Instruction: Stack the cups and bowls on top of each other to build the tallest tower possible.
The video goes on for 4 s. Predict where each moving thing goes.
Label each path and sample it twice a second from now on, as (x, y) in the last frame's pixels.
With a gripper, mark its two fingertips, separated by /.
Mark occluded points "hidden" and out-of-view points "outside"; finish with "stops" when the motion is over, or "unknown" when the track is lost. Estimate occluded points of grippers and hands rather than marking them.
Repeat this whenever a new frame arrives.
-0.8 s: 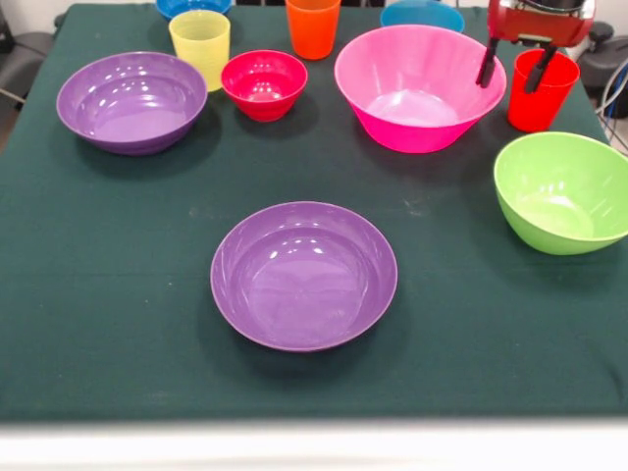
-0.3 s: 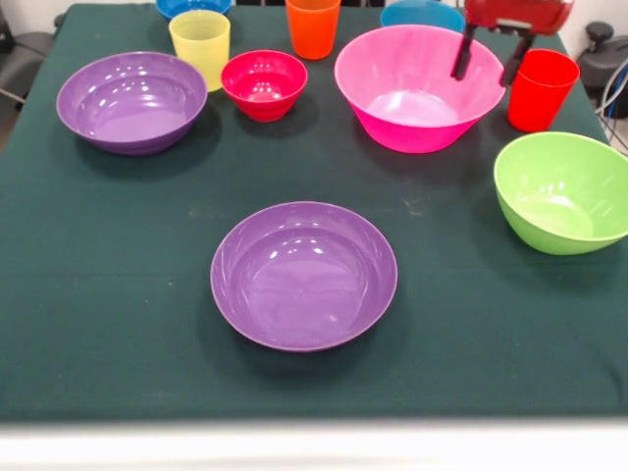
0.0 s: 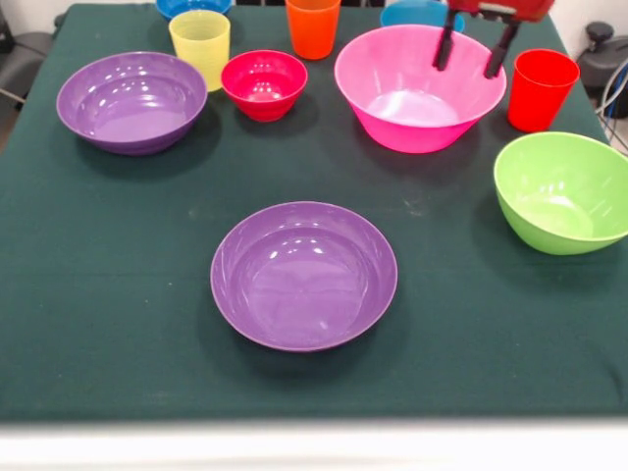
red gripper with black fingers: (439, 69)/(490, 77) (485, 64)/(538, 71) (537, 58)/(587, 64) (595, 52)/(626, 58) (566, 60)/(611, 65) (536, 64)/(574, 70) (535, 68)/(572, 75) (552, 50)/(595, 56) (554, 31)/(601, 37)

